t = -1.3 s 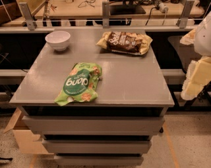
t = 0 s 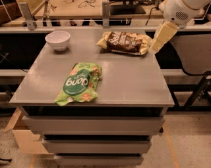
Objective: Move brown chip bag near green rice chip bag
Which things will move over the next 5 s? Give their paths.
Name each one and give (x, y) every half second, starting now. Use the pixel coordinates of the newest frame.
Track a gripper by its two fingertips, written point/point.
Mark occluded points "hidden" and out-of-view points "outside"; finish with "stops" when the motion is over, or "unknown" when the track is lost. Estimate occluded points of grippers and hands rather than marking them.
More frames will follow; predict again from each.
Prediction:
brown chip bag: (125, 43) (125, 43) (125, 43) (125, 43) (125, 43) (125, 43) (125, 43) (125, 42) (126, 40) (126, 36) (126, 33)
robot gripper with yellow fingers: (152, 52)/(154, 41) (147, 54)/(149, 43) (137, 57)/(139, 46) (128, 60)/(130, 49) (124, 59)/(127, 48) (122, 58)/(124, 47) (121, 55)/(124, 45) (122, 52)/(124, 45) (125, 46)/(126, 42) (128, 39)/(129, 35) (132, 32)/(133, 29)

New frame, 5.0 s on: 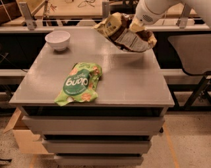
brown chip bag: (126, 33) (130, 36) (131, 40) (132, 51) (133, 62) (134, 70) (133, 73) (132, 75) stops
robot gripper with yellow fingers: (132, 32)/(133, 29) (136, 34)/(137, 30) (137, 38)/(138, 34) (137, 50)/(138, 46) (137, 62)/(138, 58) (137, 72)/(137, 67) (136, 76)/(136, 71) (135, 81)/(135, 76) (134, 82)/(135, 77) (134, 91)/(136, 75) (138, 96)/(140, 76)

